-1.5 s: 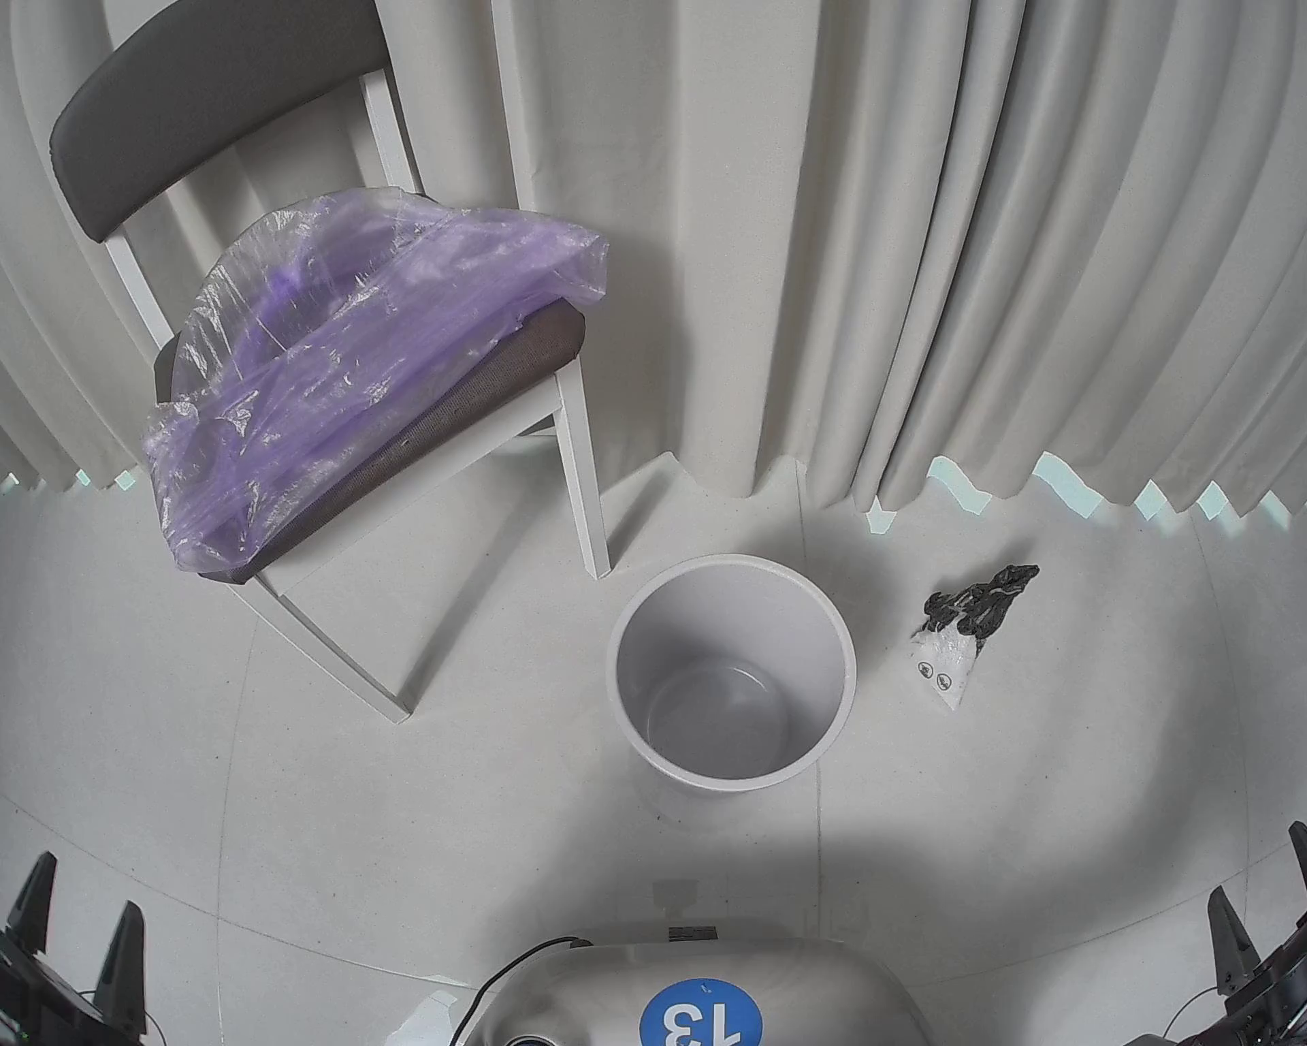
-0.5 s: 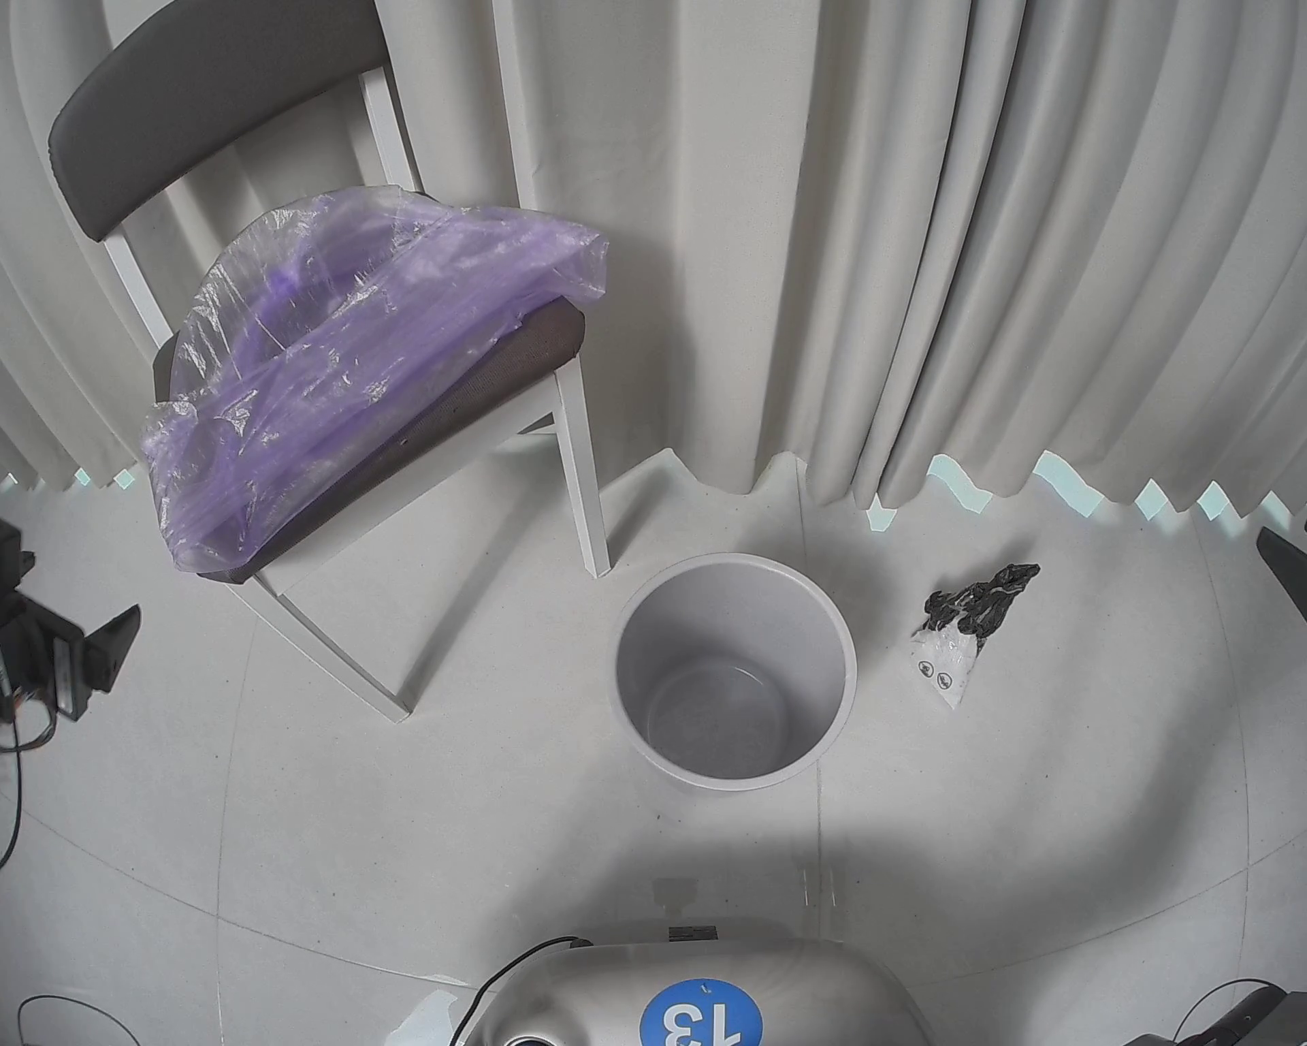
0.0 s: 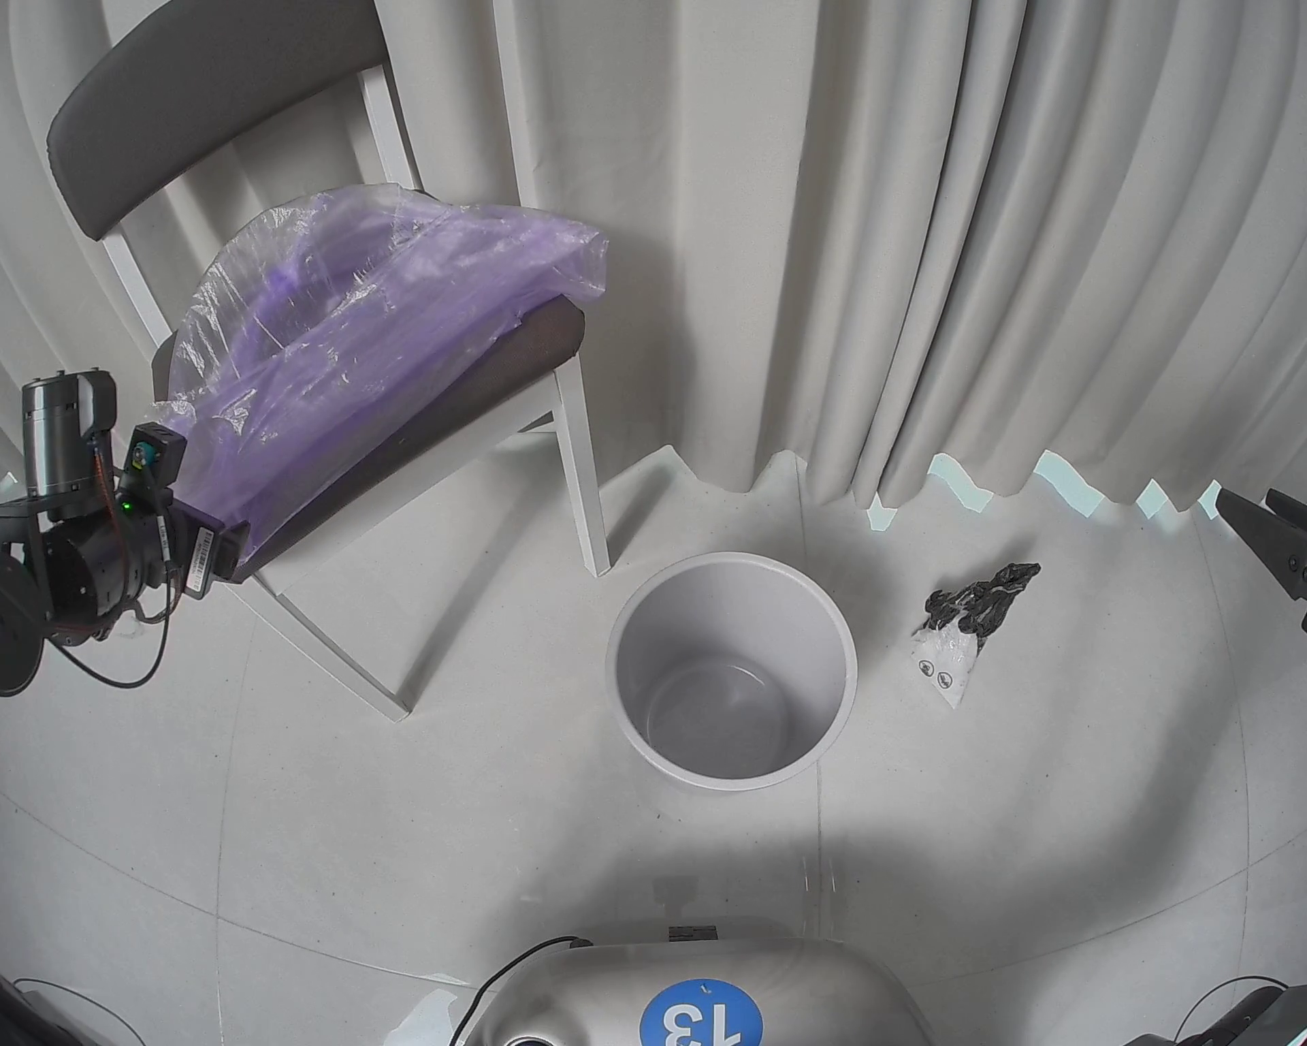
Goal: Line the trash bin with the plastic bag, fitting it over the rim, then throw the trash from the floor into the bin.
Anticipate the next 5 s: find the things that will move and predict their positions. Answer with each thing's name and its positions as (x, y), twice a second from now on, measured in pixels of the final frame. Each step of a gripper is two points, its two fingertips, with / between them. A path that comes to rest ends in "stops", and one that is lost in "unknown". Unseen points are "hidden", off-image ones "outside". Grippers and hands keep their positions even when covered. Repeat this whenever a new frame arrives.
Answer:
purple plastic bag: (355, 343) (355, 342) (355, 341) (353, 339) (353, 341) (352, 329) (352, 318) (350, 300) (346, 272) (344, 241) (346, 247)
robot's left gripper: (154, 484)/(249, 536) (149, 468)/(243, 520) (134, 452)/(229, 501) (121, 461)/(215, 510) (127, 467)/(218, 522) (119, 465)/(209, 518) (157, 483)/(163, 487) (123, 418)/(128, 420) (112, 247)/(117, 248) (141, 111)/(147, 110) (137, 100)/(143, 99)
robot's right gripper: (1227, 495)/(1272, 498) (1229, 475)/(1272, 488) (1228, 475)/(1271, 487) (1227, 475)/(1270, 488) (1224, 482)/(1267, 493) (1222, 485)/(1263, 494) (1218, 482)/(1257, 488) (1196, 483)/(1233, 481) (1080, 531)/(1148, 514) (978, 618)/(1066, 582) (804, 528)/(917, 543)

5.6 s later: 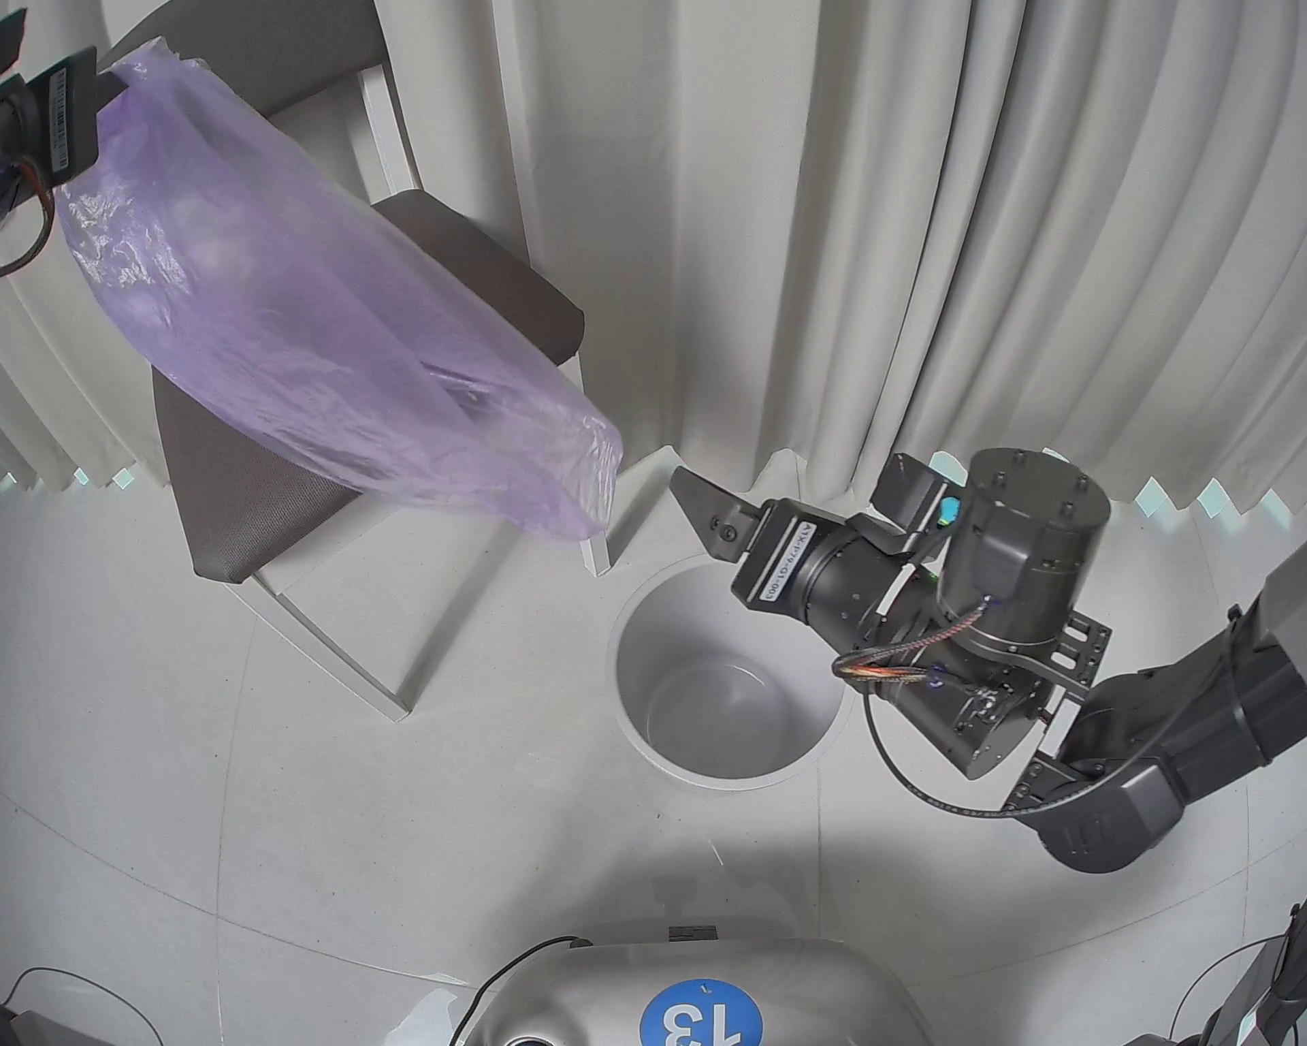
purple plastic bag: (327, 315) (286, 368) (279, 362) (288, 345) (357, 405) (466, 514) (575, 624) (673, 687) (768, 740) (781, 722) (780, 709)
robot's left gripper: (127, 78)/(133, 76) (127, 75)/(133, 72) (129, 69)/(135, 67) (117, 67)/(123, 65) (118, 79)/(124, 77) (108, 197)/(113, 196) (210, 488)/(216, 489) (381, 628)/(387, 632) (664, 583)/(672, 586) (781, 680)/(789, 682) (724, 650)/(730, 651)
robot's right gripper: (671, 475)/(785, 516) (539, 577)/(669, 596) (477, 586)/(607, 602) (501, 528)/(623, 554) (571, 528)/(576, 530) (667, 515)/(673, 517) (904, 622)/(909, 622) (1005, 729)/(1009, 726) (853, 646)/(858, 644) (819, 614)/(824, 613) (838, 589)/(843, 589)

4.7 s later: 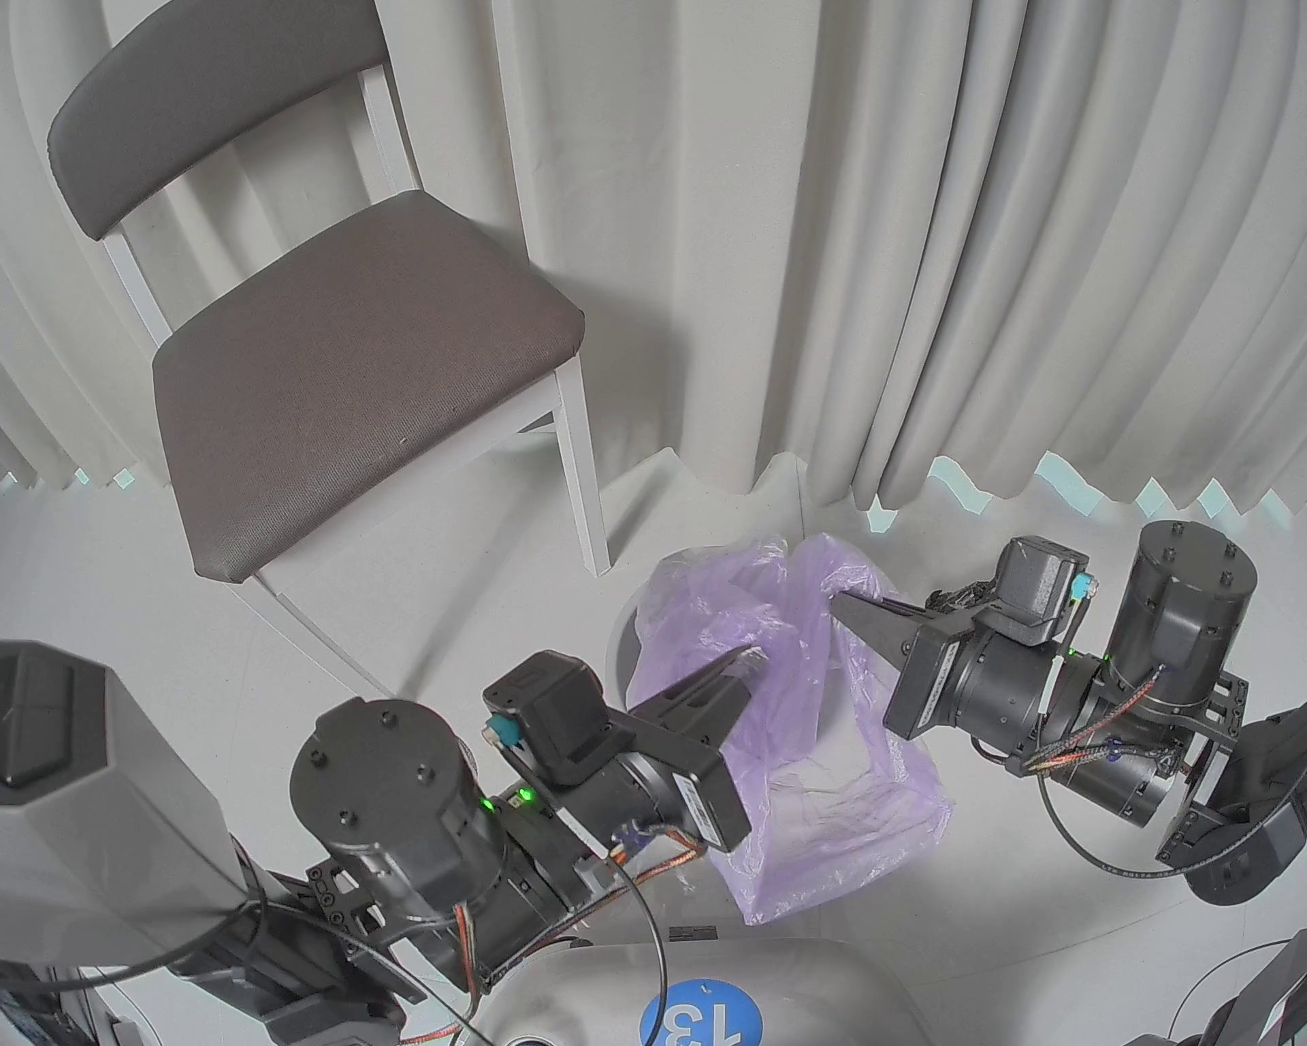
purple plastic bag: (786, 715) (776, 705) (766, 695) (760, 690) (761, 704) (768, 707) (779, 718) (772, 733) (765, 720) (757, 713) (752, 710)
robot's left gripper: (749, 658)/(756, 659) (724, 662)/(730, 663) (699, 655)/(704, 656) (675, 651)/(680, 651) (621, 698)/(626, 699) (567, 689)/(573, 690) (548, 716)/(554, 717) (552, 734)/(557, 735) (572, 708)/(578, 710) (570, 701)/(575, 702) (558, 647)/(564, 647)
robot's right gripper: (837, 593)/(842, 593) (827, 591)/(831, 591) (832, 587)/(837, 587) (846, 590)/(850, 591) (917, 612)/(922, 612) (1000, 637)/(1004, 635) (1028, 656)/(1032, 654) (1008, 692)/(1012, 689) (980, 647)/(984, 646) (949, 649)/(953, 648) (937, 687)/(941, 685)

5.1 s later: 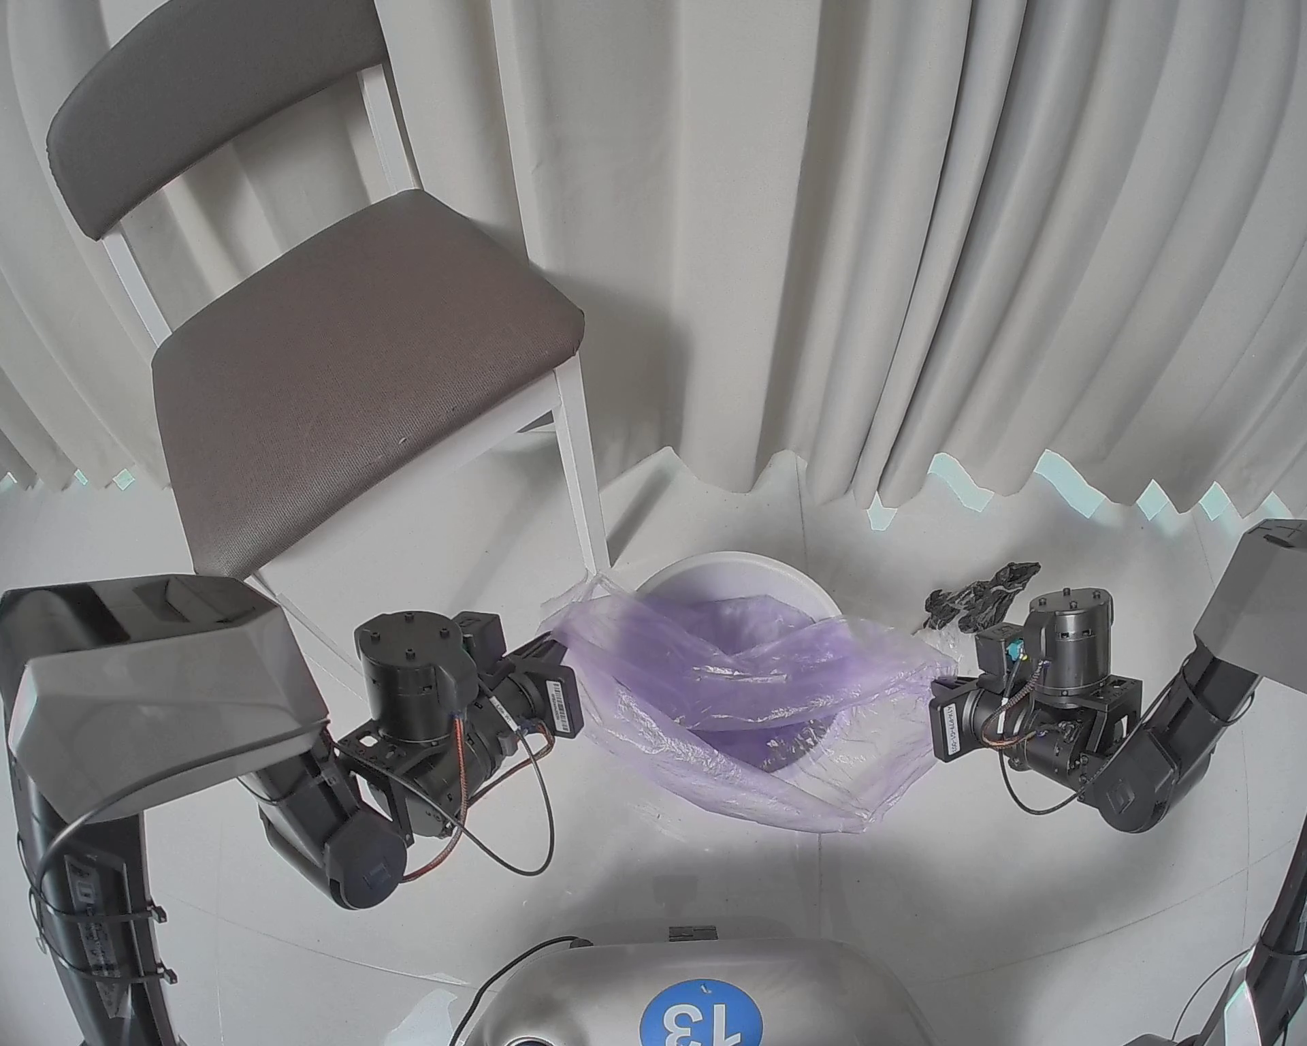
robot's left gripper: (565, 649)/(570, 650) (568, 688)/(573, 689) (554, 663)/(559, 664) (562, 649)/(567, 650) (562, 656)/(567, 657) (558, 673)/(562, 674) (548, 705)/(552, 706) (549, 712)/(554, 714) (523, 680)/(591, 701) (501, 677)/(592, 704) (500, 677)/(591, 703)
robot's right gripper: (937, 683)/(941, 681) (942, 700)/(945, 698) (919, 683)/(923, 681) (923, 678)/(927, 675) (894, 722)/(974, 678) (877, 679)/(964, 621) (782, 726)/(850, 628) (754, 769)/(805, 669) (743, 772)/(791, 672) (740, 778)/(783, 679) (761, 710)/(763, 705)

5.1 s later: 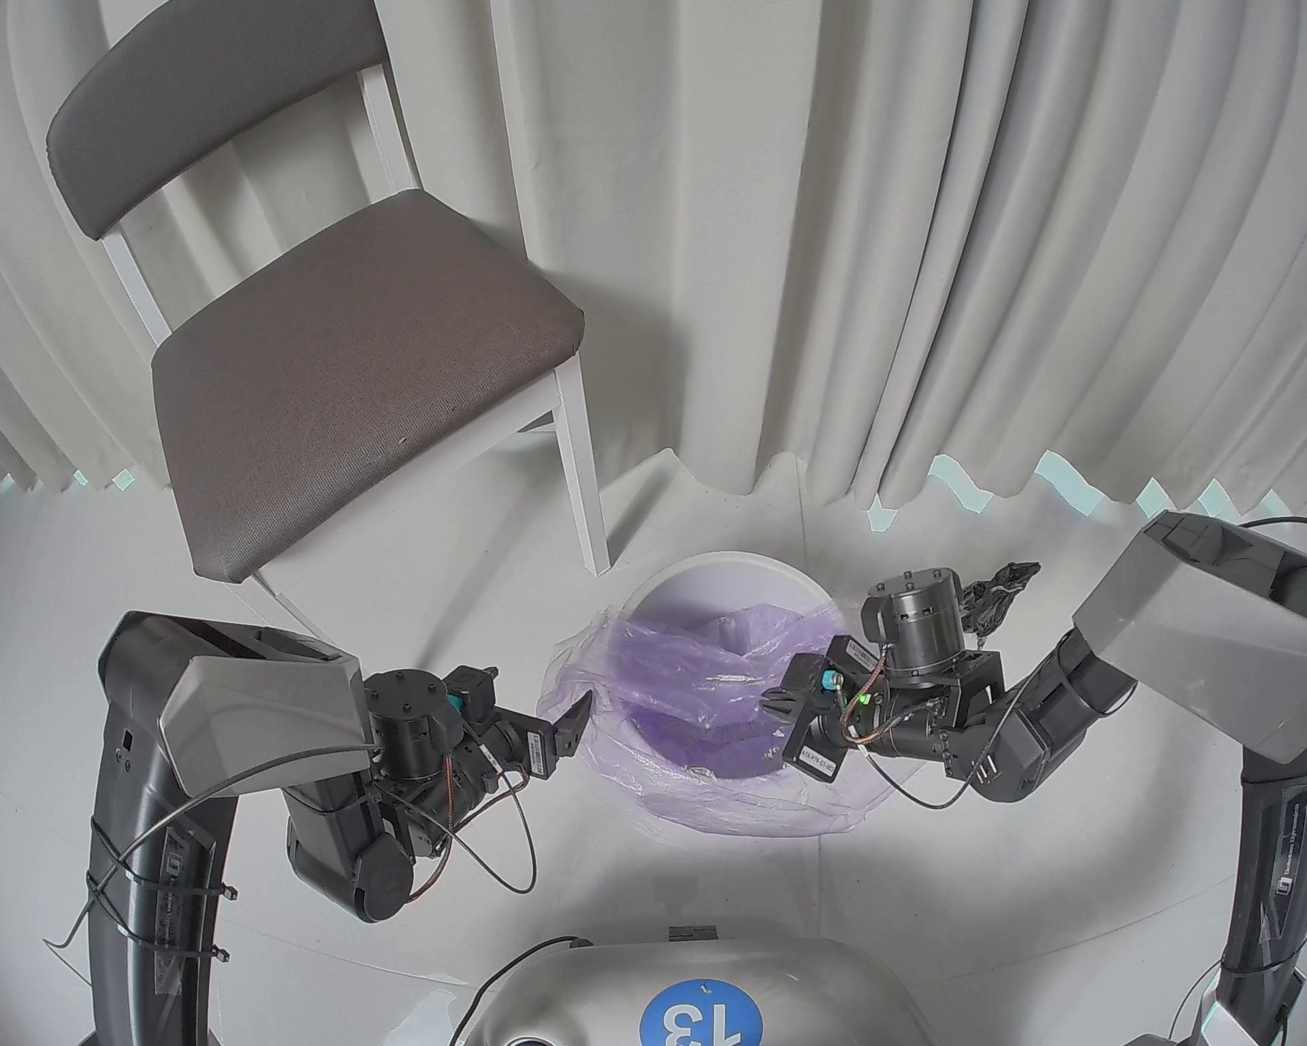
purple plastic bag: (739, 719) (741, 705) (743, 682) (743, 661) (740, 645) (735, 651) (734, 657) stops
robot's left gripper: (500, 676)/(591, 703) (489, 652)/(581, 676) (473, 610)/(568, 633) (472, 605)/(568, 628) (474, 611)/(570, 634) (477, 616)/(572, 639) (483, 626)/(577, 650) (485, 632)/(580, 657) (496, 609)/(593, 629) (551, 580)/(645, 603) (564, 568)/(655, 596)
robot's right gripper: (766, 695)/(768, 691) (774, 591)/(777, 587) (779, 522)/(782, 519) (776, 480)/(781, 478) (776, 444)/(781, 443) (758, 468)/(762, 466) (763, 491)/(767, 489) (749, 511)/(788, 493) (770, 555)/(855, 515) (803, 586)/(886, 535) (798, 597)/(879, 544)

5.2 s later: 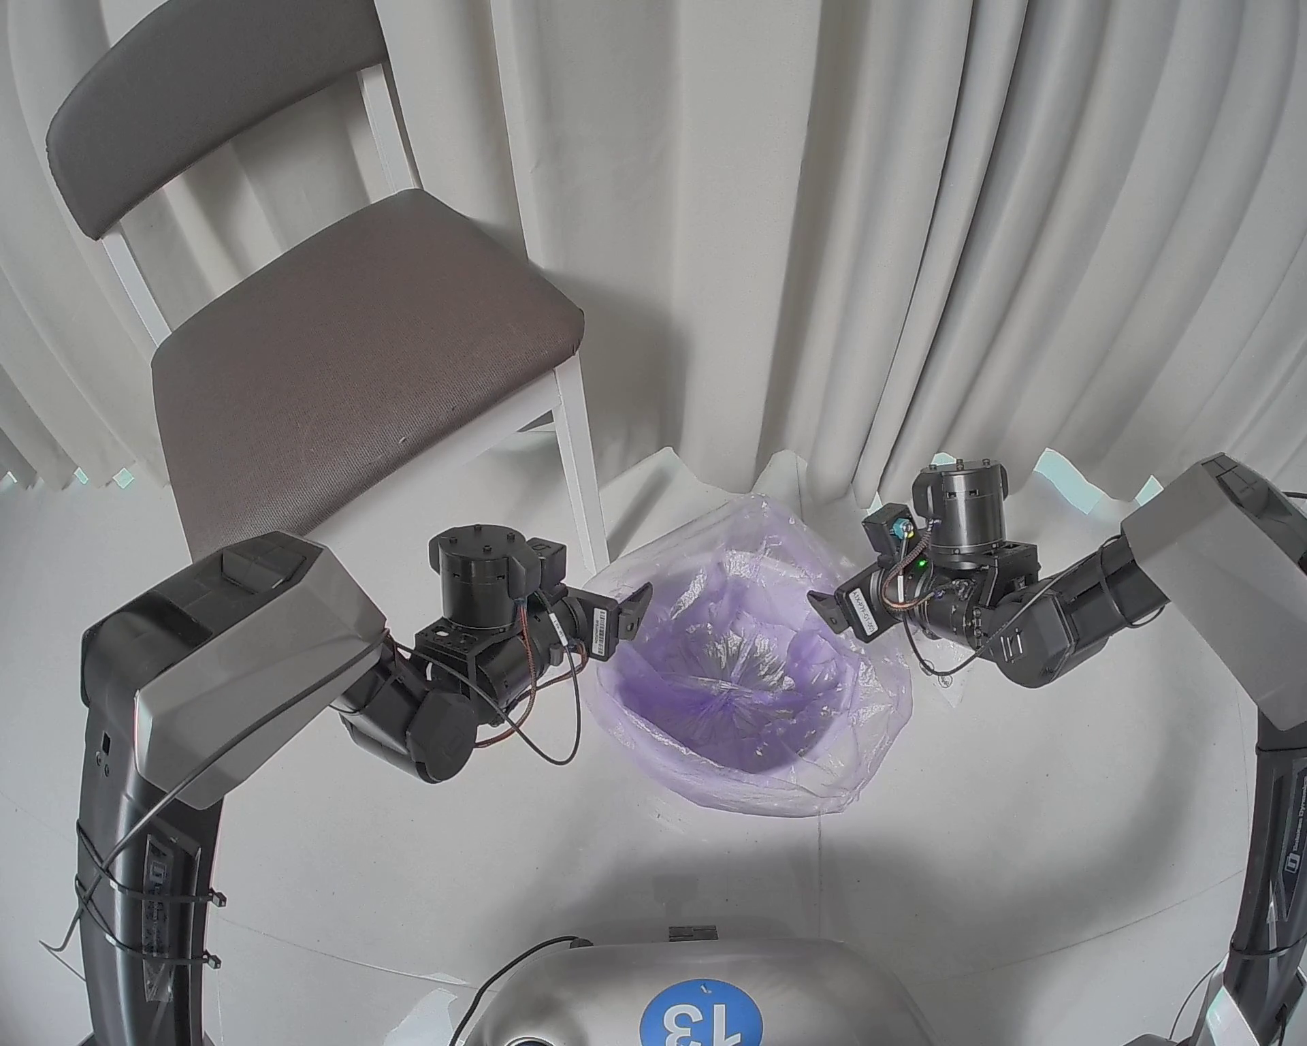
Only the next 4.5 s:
purple plastic bag: (743, 662) (744, 663) (742, 665) (740, 674) (738, 687) (736, 699) stops
robot's left gripper: (555, 570)/(646, 597) (533, 573)/(624, 599) (528, 568)/(619, 592) (517, 566)/(607, 591) (519, 573)/(608, 599) (513, 596)/(599, 621) (501, 591)/(587, 614) (485, 585)/(575, 610) (480, 637)/(573, 670) (499, 686)/(588, 716)
robot's right gripper: (816, 591)/(897, 539) (845, 573)/(924, 525) (865, 567)/(944, 523) (856, 564)/(935, 522) (854, 572)/(931, 535) (847, 594)/(923, 561) (845, 595)/(921, 563) (877, 583)/(955, 547) (863, 595)/(946, 548) (791, 649)/(876, 586)

